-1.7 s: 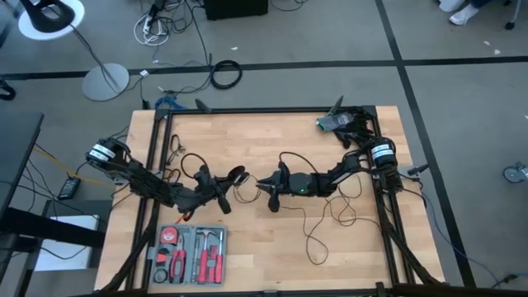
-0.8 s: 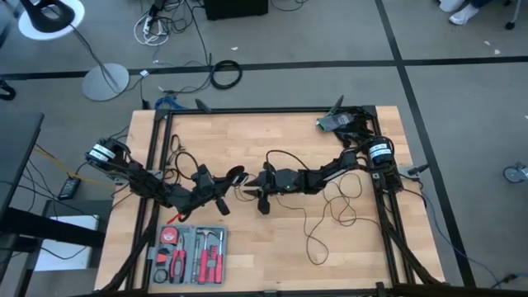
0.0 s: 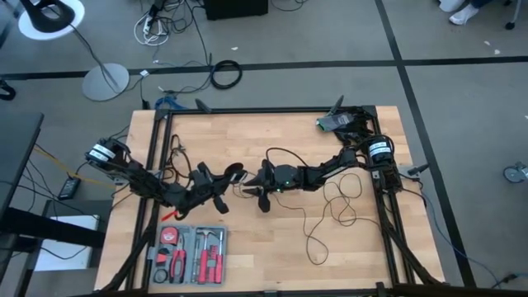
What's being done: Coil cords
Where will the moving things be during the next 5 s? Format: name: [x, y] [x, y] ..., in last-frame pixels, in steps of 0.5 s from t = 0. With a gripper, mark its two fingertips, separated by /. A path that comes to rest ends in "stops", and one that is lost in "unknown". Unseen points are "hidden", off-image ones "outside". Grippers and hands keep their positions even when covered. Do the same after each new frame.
robot's right gripper: [243, 191]/[244, 186] [242, 193]/[243, 188] [240, 191]/[241, 186] [234, 190]/[234, 188] [235, 193]/[235, 192] [236, 195]/[236, 193] [237, 190]/[237, 189] [240, 189]/[240, 189] [260, 171]/[260, 171] [265, 157]/[265, 157] [257, 159]/[257, 159]

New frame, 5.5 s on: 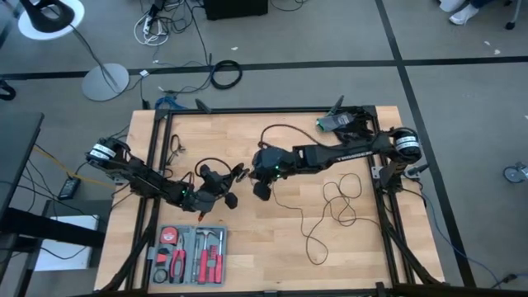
robot's right gripper: [249, 176]/[249, 176] [241, 188]/[241, 188] [249, 185]/[249, 184] [252, 182]/[253, 182] [262, 177]/[263, 176] [274, 174]/[274, 174] [270, 178]/[271, 175] [254, 190]/[255, 184] [254, 190]/[254, 189] [263, 173]/[263, 172] [259, 167]/[259, 167]

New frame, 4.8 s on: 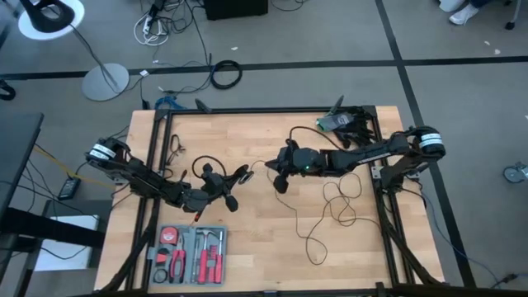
robot's right gripper: [266, 164]/[266, 164] [245, 178]/[245, 178] [243, 189]/[244, 188] [251, 192]/[251, 191] [259, 194]/[260, 192] [266, 186]/[267, 183] [267, 187]/[267, 183] [268, 192]/[268, 188] [268, 192]/[269, 188] [269, 196]/[269, 193] [266, 195]/[266, 192]

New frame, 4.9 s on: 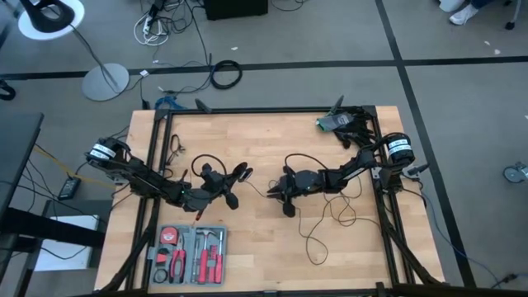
robot's right gripper: [267, 196]/[267, 192] [271, 198]/[271, 195] [268, 201]/[268, 198] [271, 198]/[271, 195] [270, 194]/[270, 193] [270, 186]/[270, 186] [260, 170]/[260, 170] [243, 179]/[243, 179] [241, 187]/[241, 187] [252, 190]/[252, 189] [257, 193]/[257, 192]

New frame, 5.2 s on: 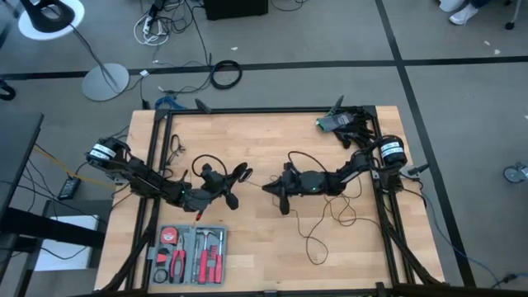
robot's right gripper: [263, 189]/[263, 188] [263, 190]/[264, 184] [262, 190]/[262, 183] [263, 188]/[264, 181] [275, 186]/[276, 180] [261, 191]/[261, 185] [263, 189]/[263, 185] [264, 181]/[264, 178] [264, 181]/[263, 178] [264, 184]/[263, 181] [265, 179]/[265, 178]

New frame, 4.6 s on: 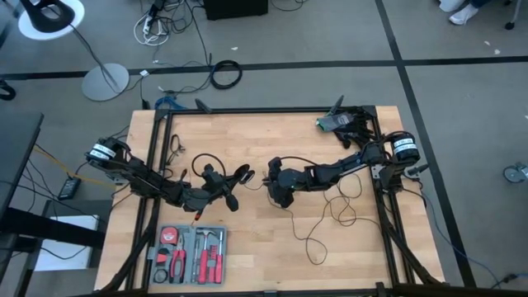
robot's right gripper: [264, 183]/[263, 180] [265, 177]/[265, 176] [269, 169]/[269, 169] [260, 168]/[260, 168] [238, 183]/[238, 183] [244, 193]/[245, 193] [254, 189]/[254, 188] [260, 192]/[261, 191] [252, 204]/[253, 199] [252, 207]/[252, 202] [247, 211]/[247, 207]

